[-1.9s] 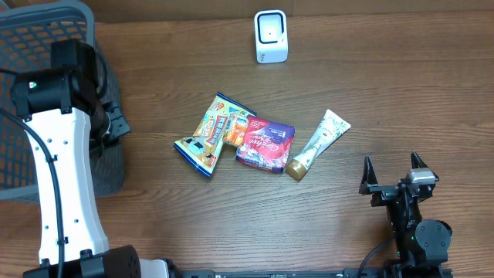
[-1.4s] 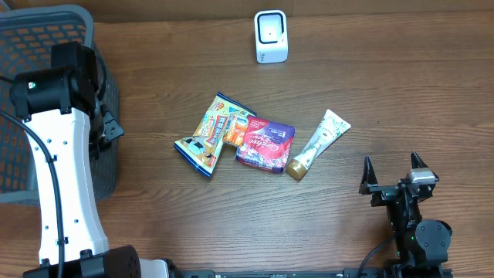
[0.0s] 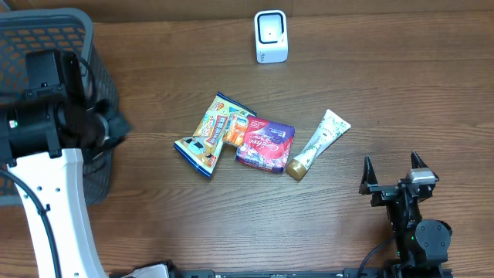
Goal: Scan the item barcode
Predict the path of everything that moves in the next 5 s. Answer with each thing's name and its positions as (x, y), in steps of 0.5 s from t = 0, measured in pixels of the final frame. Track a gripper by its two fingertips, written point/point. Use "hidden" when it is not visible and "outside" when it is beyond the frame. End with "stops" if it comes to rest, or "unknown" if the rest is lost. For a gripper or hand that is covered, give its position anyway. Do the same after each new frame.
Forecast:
robot's left gripper: (118, 136)/(120, 134) (181, 126)/(220, 116) (175, 120)/(215, 112) stops
robot's right gripper: (367, 157)/(410, 153) (367, 157)/(410, 153) (367, 157)/(410, 153) (367, 157)/(410, 153) (372, 154)/(417, 152) (374, 155)/(419, 154) (374, 155)/(419, 154) (374, 155)/(419, 154) (374, 155)/(419, 154) (374, 155)/(419, 154) (337, 185)/(375, 152)

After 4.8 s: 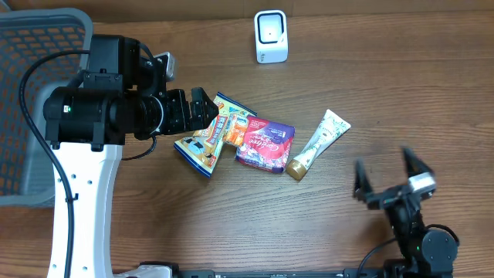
white tube with gold cap: (319, 144) (319, 144) (319, 144) (319, 144) (319, 144) (319, 144) (318, 144) (317, 144) (316, 144) (289, 99) (277, 93)
robot's left gripper: (173, 120)/(214, 112) (173, 118)/(214, 110) (173, 118)/(214, 110) (173, 118)/(214, 110) (173, 118)/(214, 110) (173, 118)/(214, 110) (173, 118)/(214, 110) (173, 121)/(214, 112) (167, 127)/(209, 117) (157, 126)/(201, 117) (156, 125)/(199, 117)
robot's right gripper: (357, 159)/(400, 146) (347, 176)/(386, 144) (318, 124)/(334, 110) (320, 121)/(347, 144) (309, 140)/(335, 163) (310, 146)/(329, 163) (309, 146)/(323, 156) (311, 151)/(323, 159) (314, 152)/(315, 153) (286, 101)/(286, 101) (272, 114)/(271, 114)

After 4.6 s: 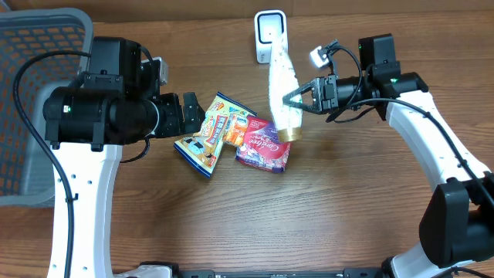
white tube with gold cap: (284, 90) (275, 93) (267, 96) (269, 83) (278, 49) (283, 23) (281, 23) (281, 27) (281, 25) (294, 9) (282, 21)
robot's right gripper: (285, 102)/(285, 102) (268, 116)/(268, 117) (266, 110)/(266, 110) (263, 99)/(263, 99) (283, 42)/(284, 43) (278, 27)/(279, 28) (281, 18)/(282, 19) (269, 34)/(270, 35) (274, 30)/(274, 31) (293, 10)/(294, 11) (279, 24)/(279, 25)

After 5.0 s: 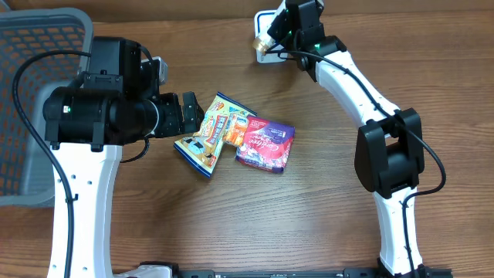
white tube with gold cap: (282, 21) (289, 27) (471, 48) hidden hidden hidden hidden hidden hidden hidden hidden
pink and purple Carefree pack: (266, 144) (266, 144) (266, 144) (266, 144) (266, 144) (266, 144) (266, 144) (266, 144) (266, 144) (268, 127) (269, 111)
robot's right gripper: (279, 24)/(279, 25) (291, 30)/(292, 30) (473, 51)/(473, 53) outside outside outside (362, 51)/(381, 68) (279, 128)/(308, 130) (279, 148)/(294, 150) (295, 140)/(296, 140) (299, 103)/(299, 103)

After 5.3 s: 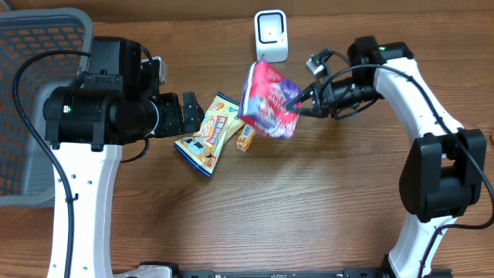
pink and purple Carefree pack: (270, 100) (315, 111) (356, 119) (380, 124) (359, 141) (327, 151) (309, 156) (308, 156) (308, 155) (305, 148) (300, 132)
robot's right gripper: (287, 110)/(287, 110) (303, 118)/(303, 118) (387, 126)/(387, 126) (398, 126)/(398, 126) (366, 139)/(367, 139) (321, 154)/(327, 152) (265, 158)/(303, 149) (316, 109)/(354, 112) (315, 130)/(337, 133) (315, 142)/(325, 144) (321, 118)/(321, 118)

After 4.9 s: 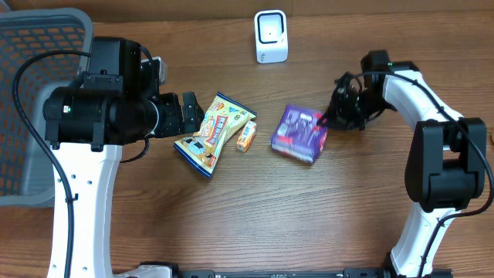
pink and purple Carefree pack: (299, 134) (304, 127) (304, 129) (302, 130) (301, 132) (299, 132) (299, 132) (300, 132) (303, 130) (302, 128) (276, 60)
robot's right gripper: (320, 124)/(320, 124) (320, 131)/(337, 142) (321, 101)/(345, 101) (313, 117)/(327, 114) (316, 128)/(317, 128) (325, 110)/(344, 113) (270, 136)/(294, 123) (275, 151)/(296, 138) (280, 147)/(298, 136) (294, 138)/(295, 137) (269, 73)/(271, 73)

